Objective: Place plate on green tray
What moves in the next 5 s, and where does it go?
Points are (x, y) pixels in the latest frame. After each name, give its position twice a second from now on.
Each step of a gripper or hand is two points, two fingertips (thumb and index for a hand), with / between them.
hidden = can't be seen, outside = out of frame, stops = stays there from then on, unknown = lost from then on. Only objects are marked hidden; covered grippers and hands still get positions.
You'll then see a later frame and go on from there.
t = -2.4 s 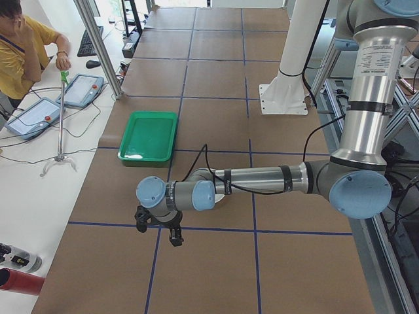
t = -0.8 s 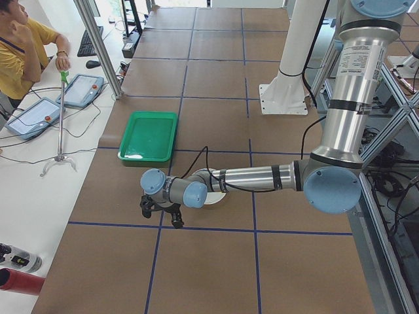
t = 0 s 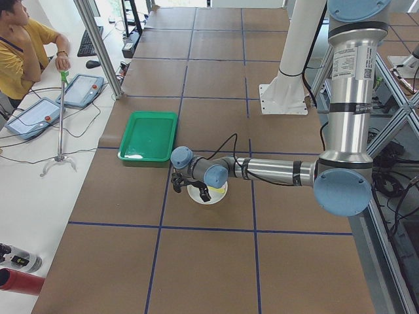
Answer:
white plate with yellow utensil: (208, 186) (208, 186) (208, 186) (208, 186) (209, 185) (210, 182) (207, 177) (191, 168) (164, 155) (153, 146) (150, 139)
black robot gripper: (204, 201)/(209, 200) (208, 208)/(213, 206) (212, 214)/(217, 212) (216, 220)/(221, 219) (215, 214)/(221, 213) (215, 207)/(220, 206) (210, 203)/(215, 202) (185, 192)/(191, 191) (147, 176)/(152, 175) (131, 165)/(137, 163) (129, 156)/(134, 154)
human hand on the left: (10, 31)/(13, 26) (10, 31)/(10, 26) (9, 30)/(7, 25) (8, 29)/(3, 25) stops

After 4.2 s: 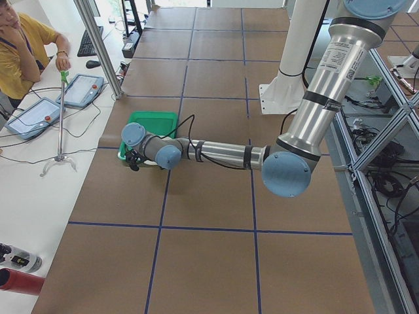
white plate with yellow utensil: (155, 150) (152, 144) (149, 137) stops
black robot gripper: (133, 170)/(138, 169) (131, 161)/(136, 160) (128, 152)/(133, 151) (128, 149)/(132, 148) (130, 153)/(135, 152) (143, 164)/(148, 162) (156, 175)/(161, 173) (166, 183)/(172, 181) (176, 192)/(182, 190) (184, 208)/(191, 207) (190, 222)/(198, 221)
human hand on the left: (9, 30)/(2, 27) (9, 30)/(2, 27) (9, 30)/(2, 27) (9, 30)/(2, 27) (9, 30)/(2, 27) (9, 30)/(2, 27) (9, 30)/(2, 27) (9, 30)/(2, 27) (9, 29)/(2, 27) (9, 25)/(6, 17) (9, 25)/(6, 18)

